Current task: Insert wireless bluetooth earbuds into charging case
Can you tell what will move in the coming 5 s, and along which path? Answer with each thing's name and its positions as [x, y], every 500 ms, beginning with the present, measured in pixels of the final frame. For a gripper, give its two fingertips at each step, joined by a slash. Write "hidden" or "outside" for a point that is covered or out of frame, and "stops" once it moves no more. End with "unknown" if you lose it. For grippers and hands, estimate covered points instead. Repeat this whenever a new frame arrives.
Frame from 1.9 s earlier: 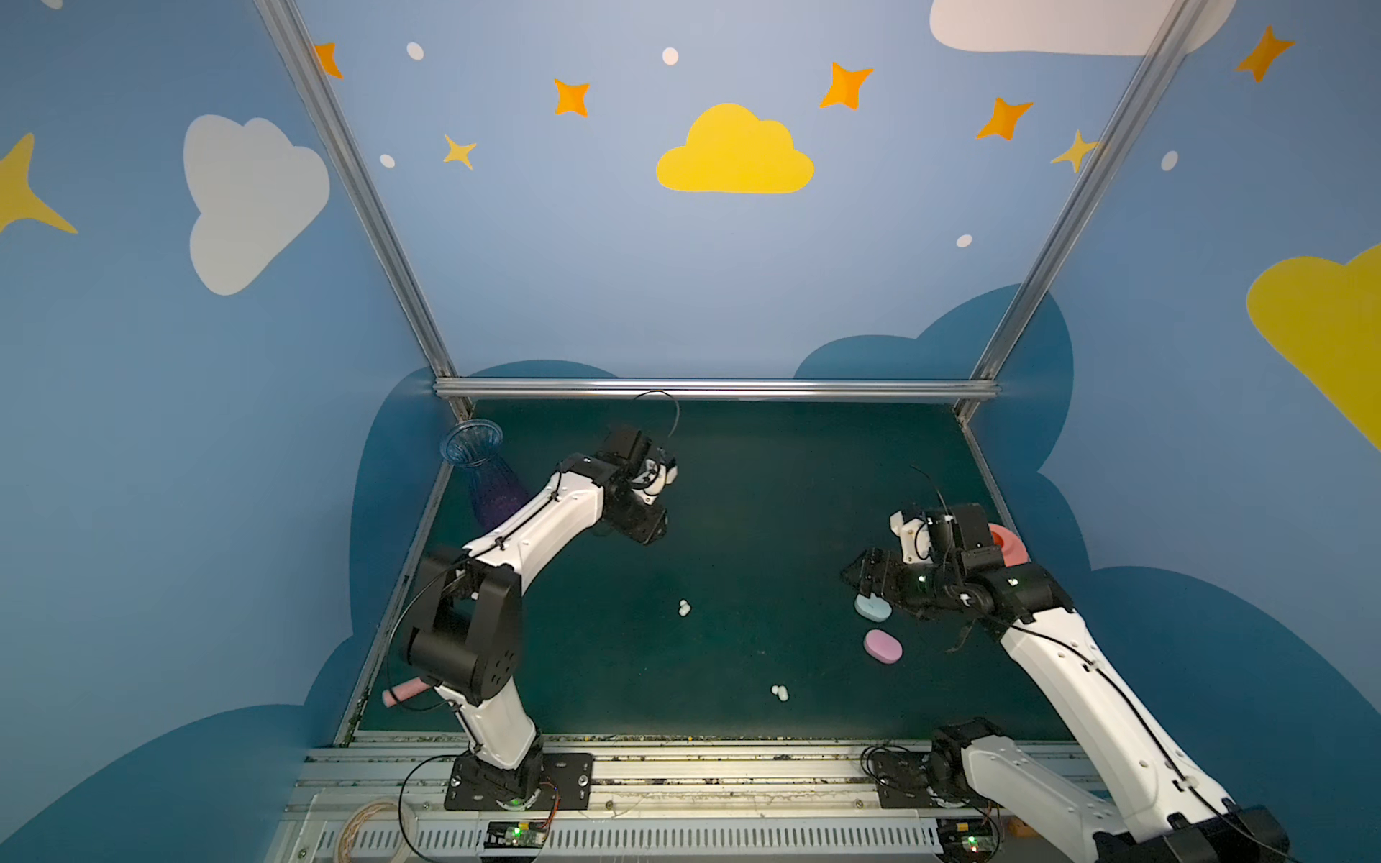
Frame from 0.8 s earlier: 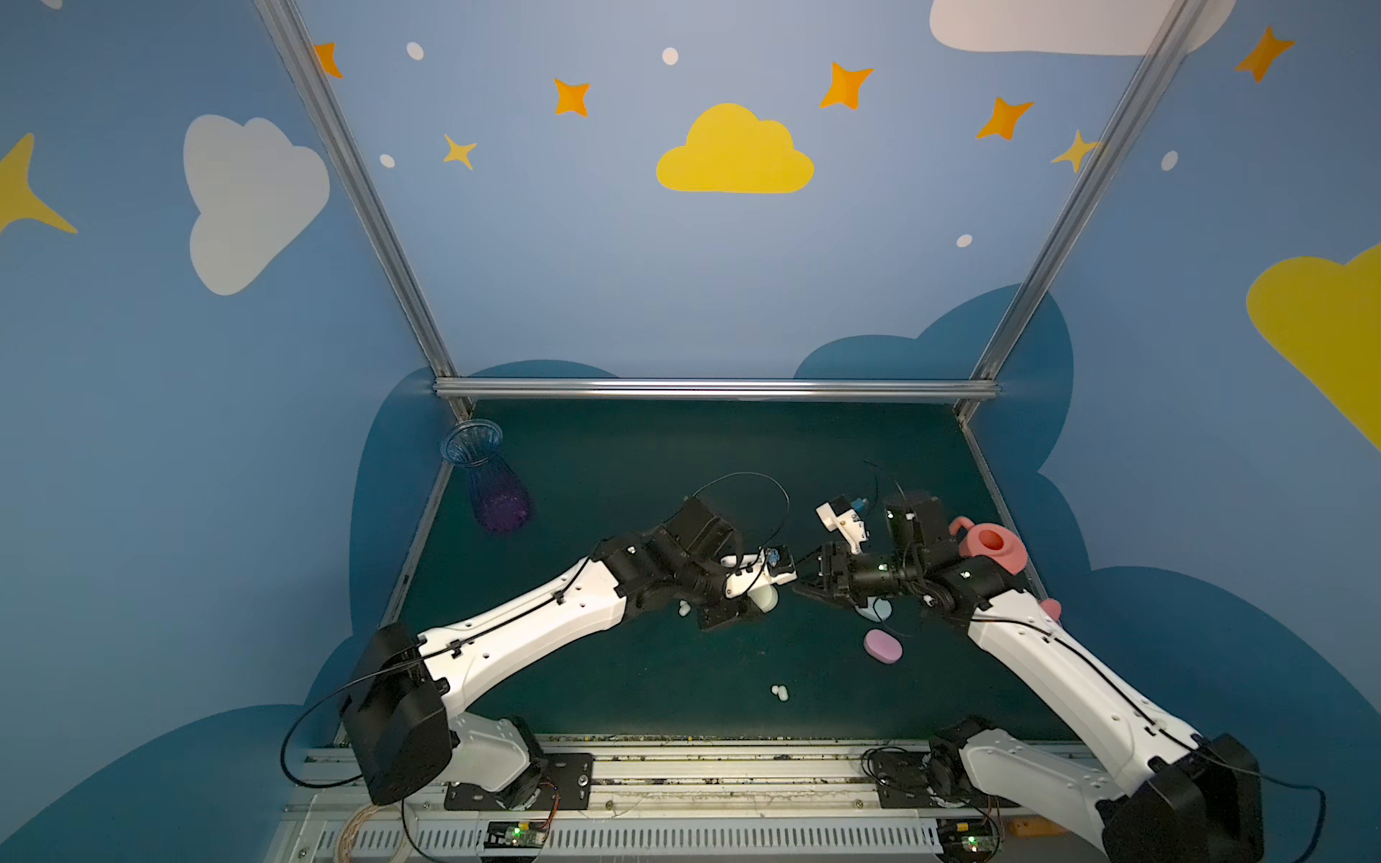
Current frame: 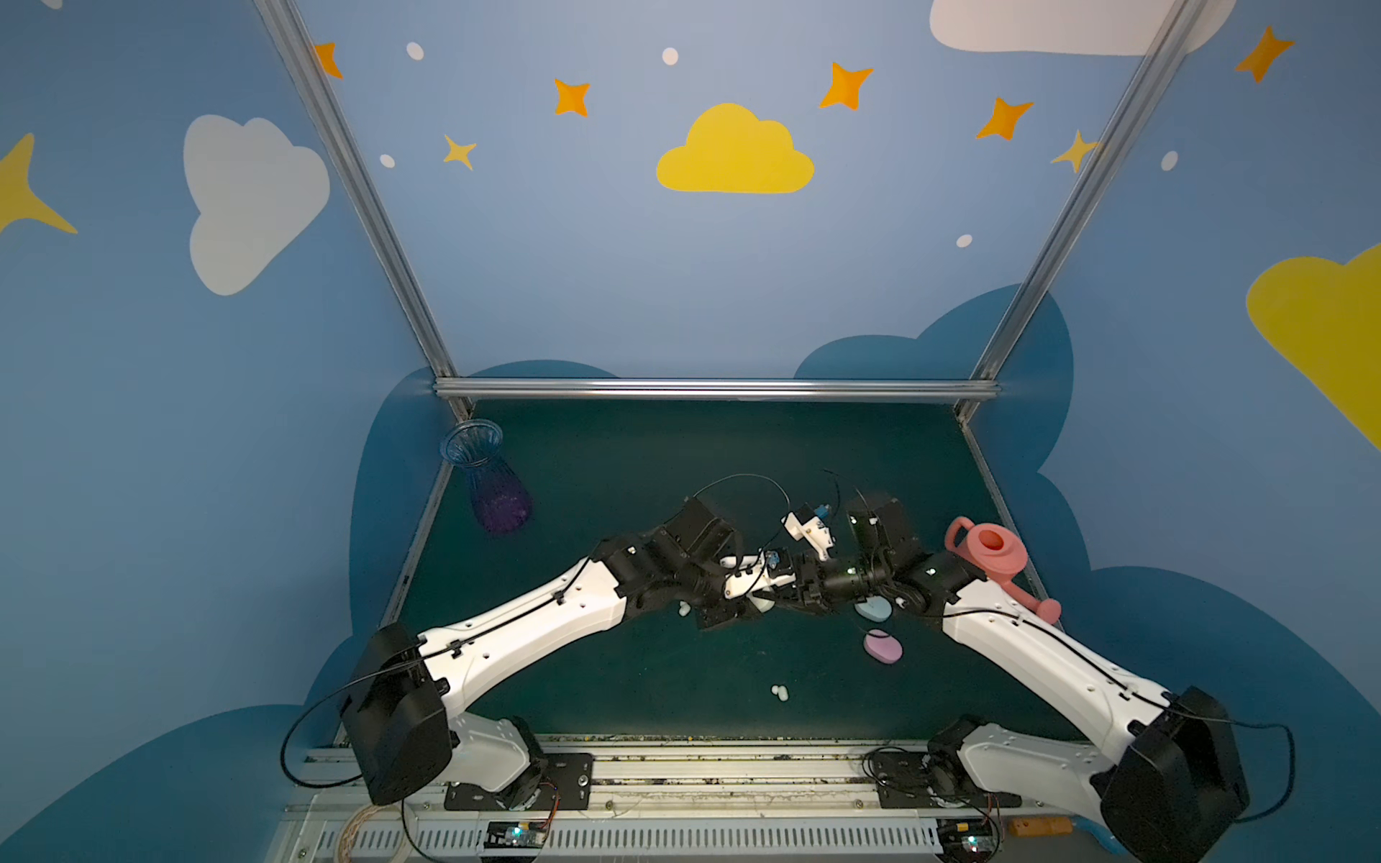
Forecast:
mint green charging case: [760, 595] [760, 595] [764, 587] [792, 559] [801, 522] [777, 511] [768, 510] [761, 510] [756, 510] stops
left gripper: [751, 613]/[766, 585] [751, 613]/[766, 585] [744, 634]/[762, 578] [744, 608]/[757, 580] [747, 557]/[766, 520] [753, 533]/[766, 505] [750, 524]/[761, 499] [747, 521]/[757, 498] [743, 522]/[753, 500] [739, 524]/[748, 502] [744, 535]/[748, 511]
right gripper: [760, 598]/[766, 576] [753, 598]/[762, 578] [764, 585]/[770, 574] [794, 559]/[805, 548] [803, 526]/[816, 518] [781, 516]/[792, 509] [772, 514]/[783, 506] [767, 515]/[777, 505] [766, 518]/[774, 505] [764, 521]/[771, 505] [765, 530]/[771, 512]

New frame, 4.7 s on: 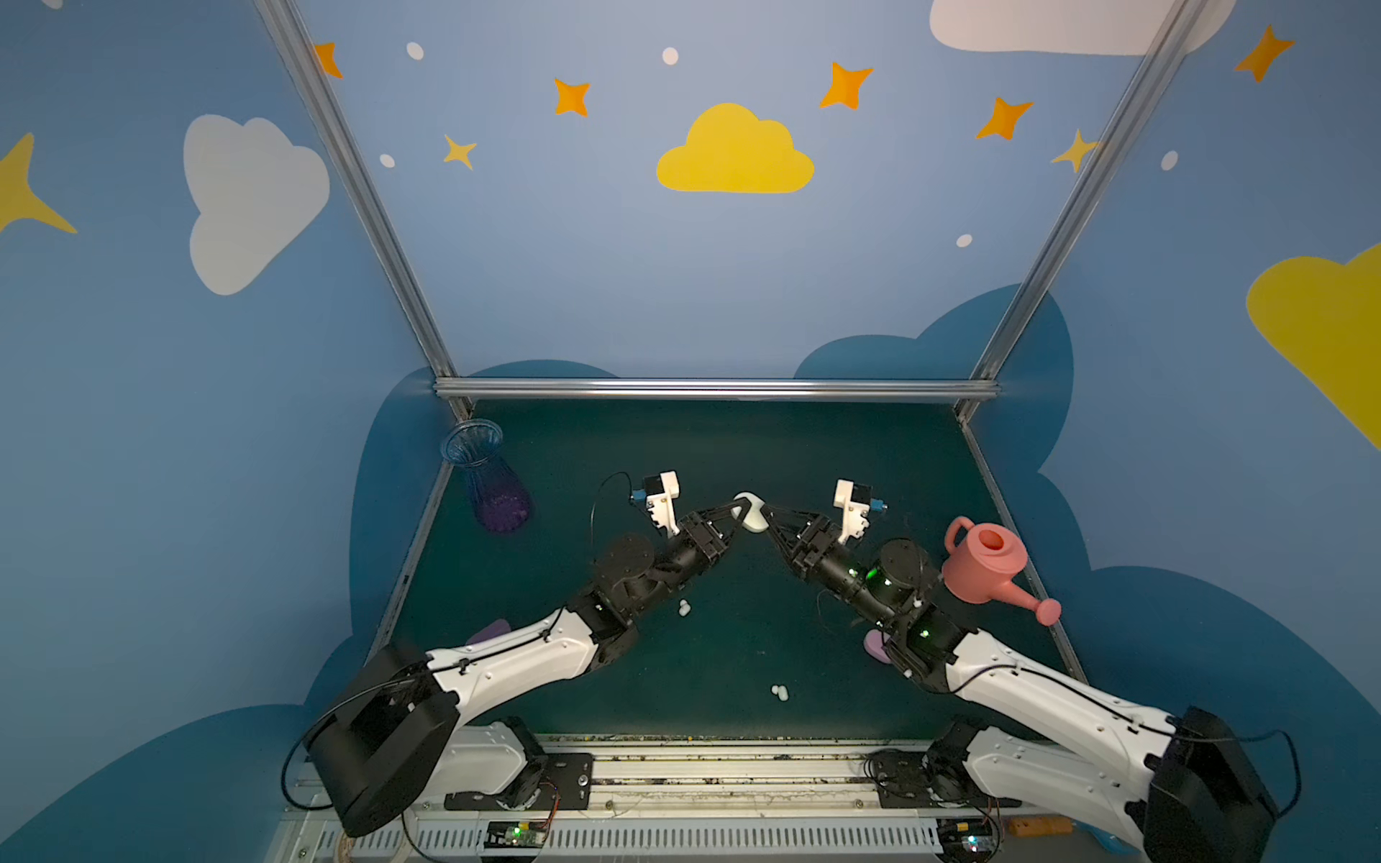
mint green charging case: [749, 511] [753, 524] [758, 538] [761, 546] [754, 535] [756, 533] [760, 533] [787, 562] [793, 580] [784, 591] [775, 602]
left gripper: [738, 524]/[747, 503] [747, 543]/[750, 517] [756, 561]/[753, 532] [764, 574]/[754, 542] [762, 563]/[750, 536] [765, 569]/[751, 537] [768, 578]/[753, 539] [754, 612]/[741, 576] [753, 633]/[743, 594] [761, 644]/[754, 599] [768, 656]/[766, 604]
right gripper: [764, 522]/[770, 505] [765, 535]/[771, 517] [767, 548]/[772, 530] [767, 558]/[772, 538] [759, 551]/[767, 530] [762, 544]/[768, 526] [768, 537]/[770, 522] [785, 559]/[795, 545] [787, 575]/[798, 561] [780, 589]/[788, 572] [773, 602]/[777, 583]

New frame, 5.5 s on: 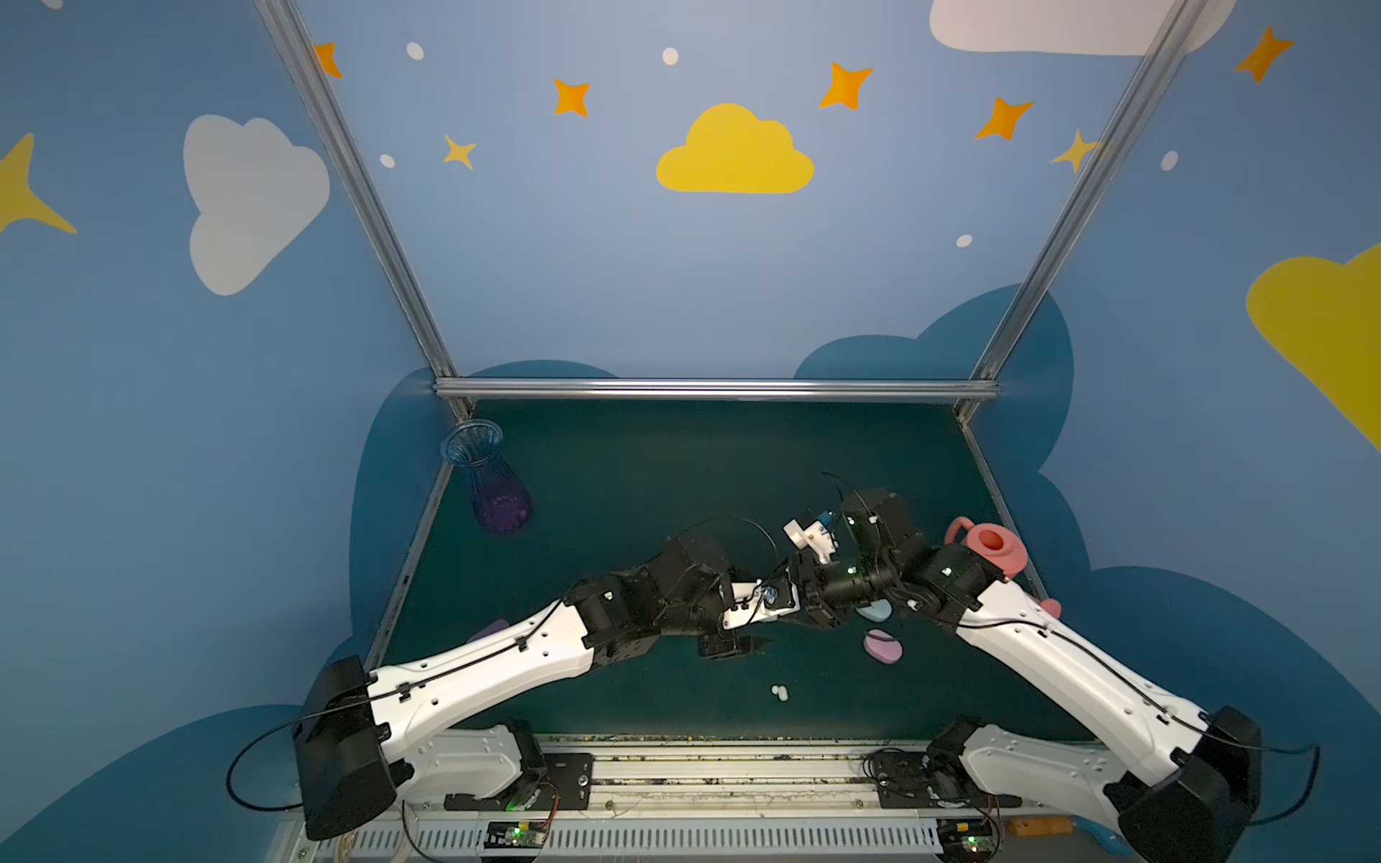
right gripper: [768, 606]/[773, 587] [770, 617]/[770, 589] [775, 626]/[770, 585] [777, 620]/[774, 581] [783, 615]/[782, 585] [788, 619]/[790, 606] [777, 639]/[779, 608] [770, 630]/[774, 610] [780, 609]/[782, 596] [784, 593]/[786, 581] [788, 591]/[790, 576]

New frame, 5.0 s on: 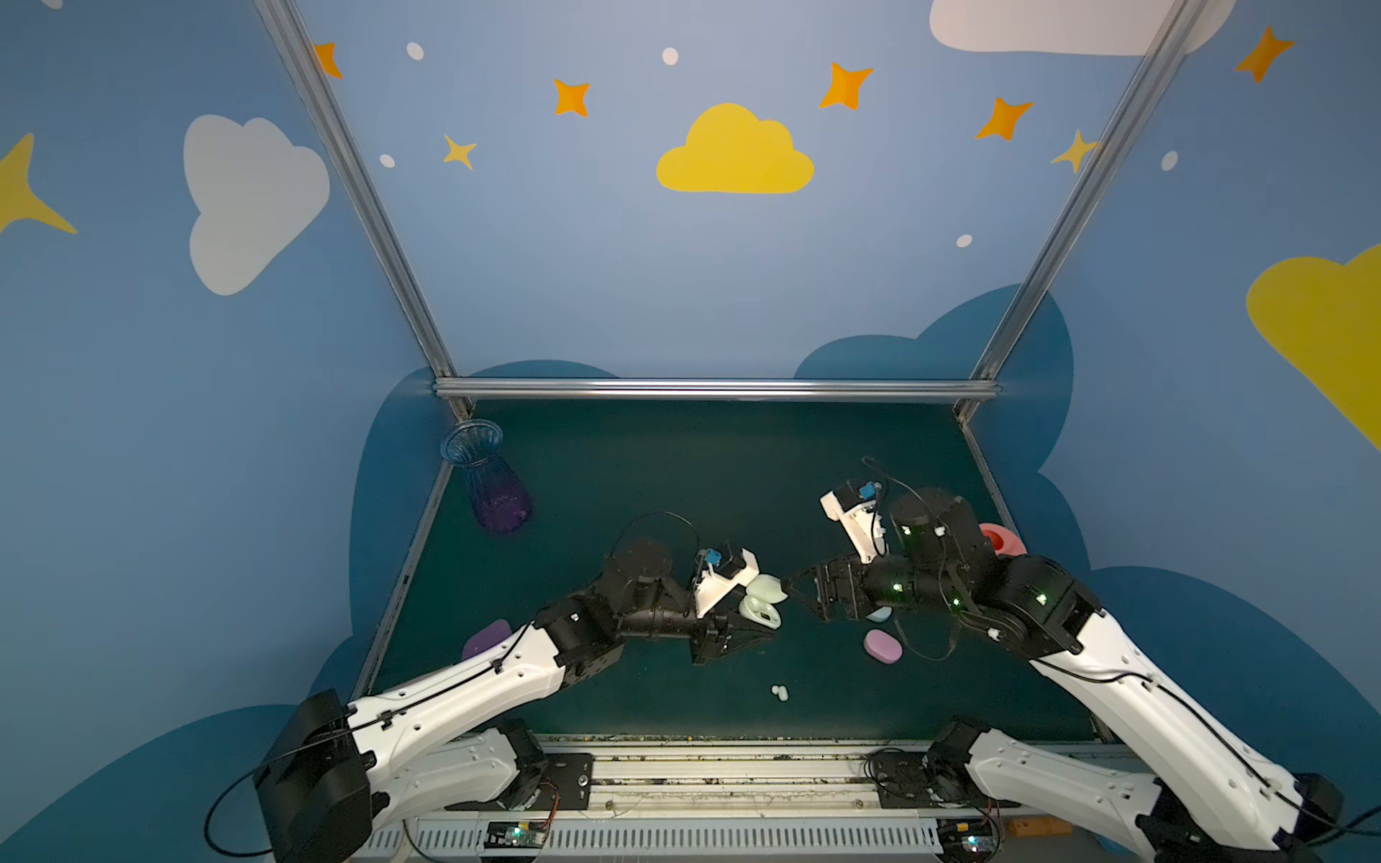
mint green charging case: [762, 600] [741, 581] [720, 565] [710, 557] stops
left gripper: [770, 634]/[762, 613] [752, 612]/[743, 592] [731, 597]/[722, 578] [723, 589]/[714, 570] stops
right gripper: [788, 591]/[790, 576] [789, 633]/[792, 621] [781, 701]/[786, 686] [781, 734]/[770, 712] [783, 725]/[772, 704] [785, 712]/[775, 690] [787, 697]/[776, 676] [782, 680]/[772, 660] [768, 684]/[762, 662] stops

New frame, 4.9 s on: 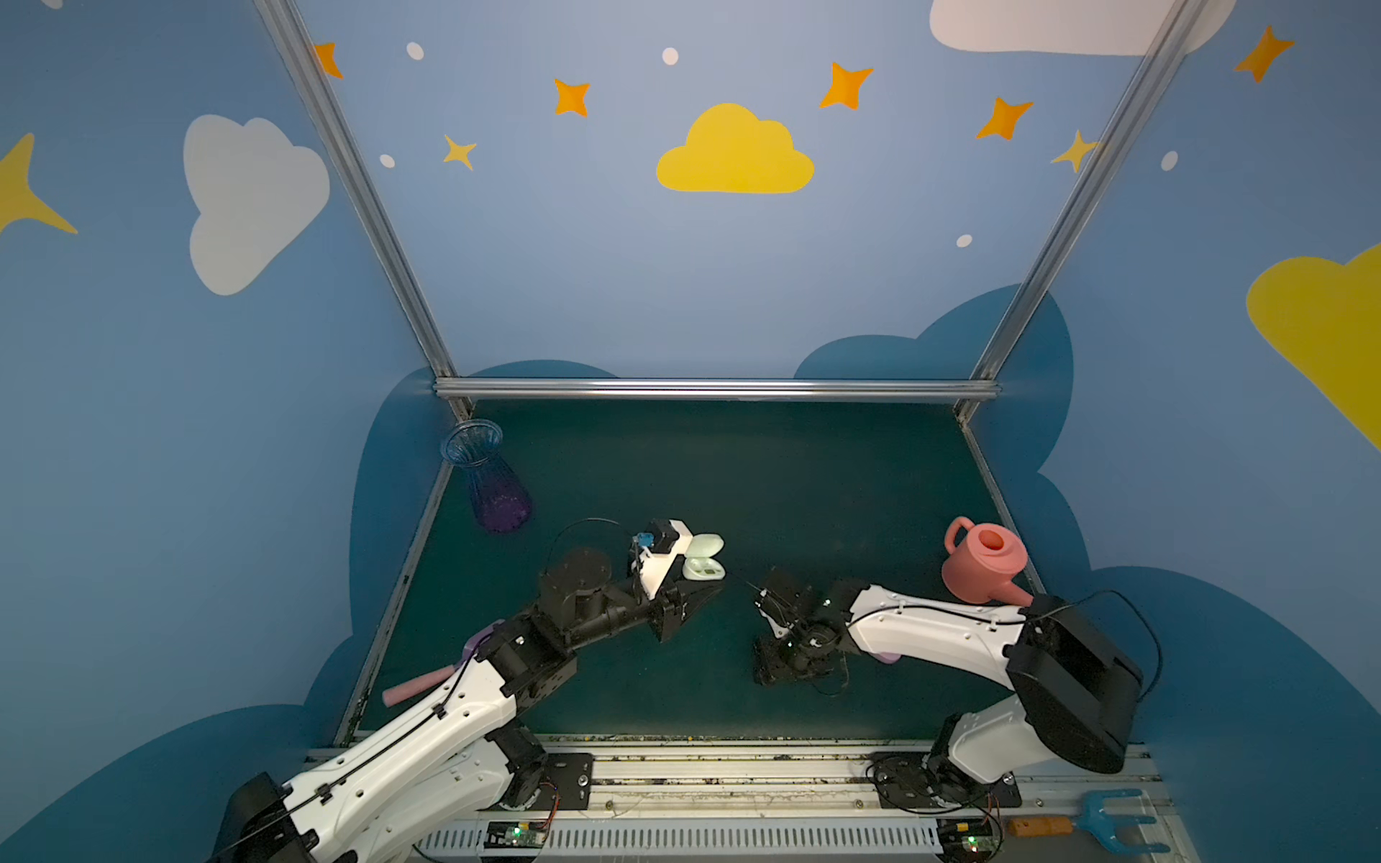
mint green charging case: [703, 557] [699, 557] [693, 554] [693, 554] [690, 554] [690, 554] [694, 556] [720, 558] [755, 552] [765, 550] [754, 554]
small white earbud: hidden hidden hidden [783, 652] [783, 652] hidden hidden hidden [792, 636] [830, 628] [855, 631]
left gripper: [716, 589]/[708, 570] [714, 589]/[706, 570] [708, 587]/[699, 567] [708, 587]/[699, 567] [708, 585]/[699, 567] [708, 585]/[699, 567] [710, 587]/[702, 569] [732, 591]/[723, 571] [766, 584]/[757, 564] stops
right gripper: [762, 684]/[757, 665] [757, 673]/[753, 656] [755, 660]/[749, 645] [768, 656]/[762, 641] [769, 656]/[763, 641] [771, 657]/[765, 642] [775, 656]/[769, 641] [792, 634]/[788, 620] [814, 589]/[816, 580] [816, 594]/[820, 586] [829, 601]/[832, 591]

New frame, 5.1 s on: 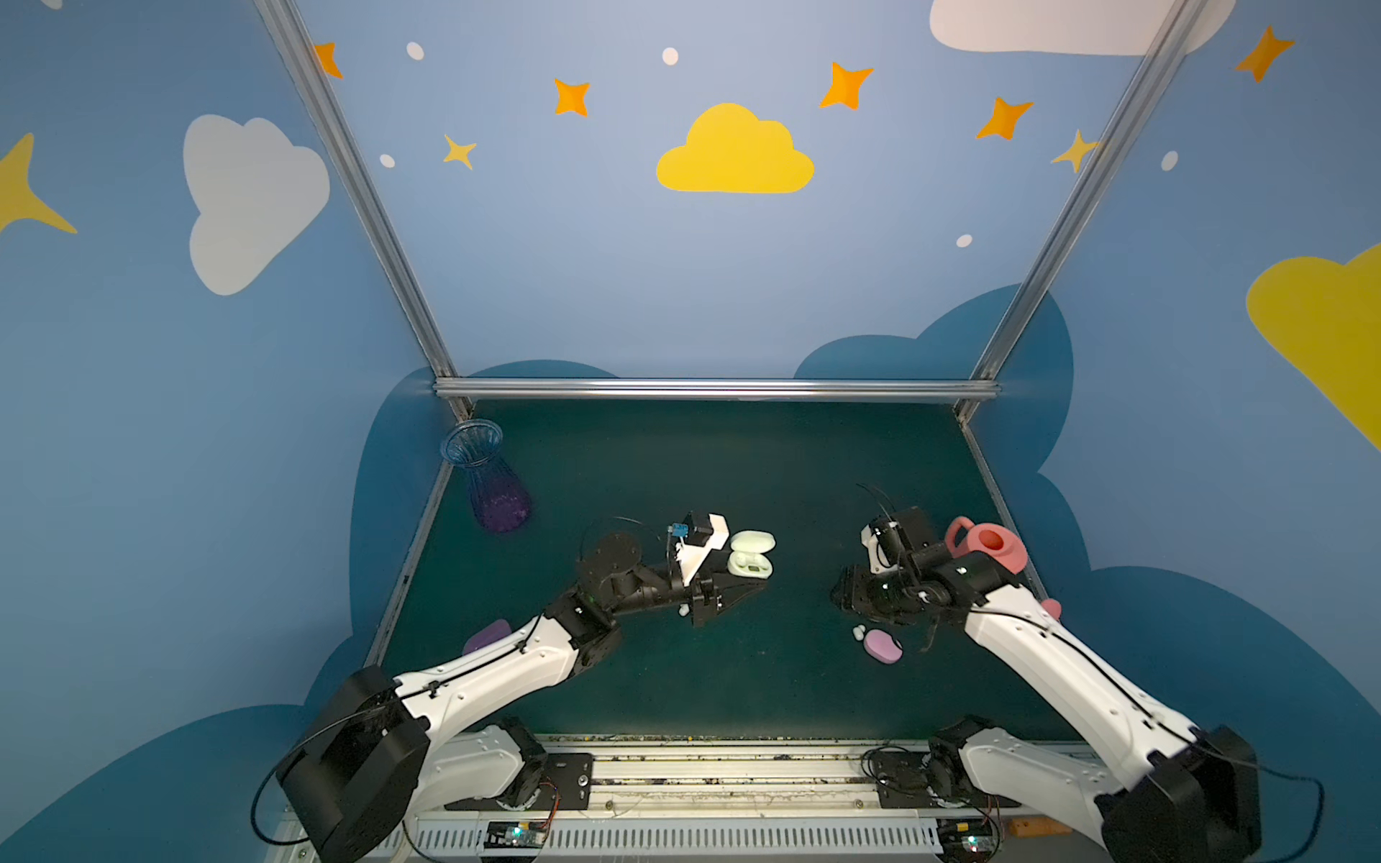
small white earbud: [859, 632] [859, 632] [851, 630] [827, 632] [831, 632] [821, 633] [813, 635] [811, 639] [808, 643] [805, 654] [805, 654]
right gripper: [833, 602]/[835, 591] [837, 621]/[831, 608] [831, 624]/[825, 609] [808, 625]/[804, 610] [816, 626]/[809, 611] [801, 628]/[801, 612] [791, 630]/[794, 613] [794, 632]/[792, 617] [784, 634]/[784, 619] stops

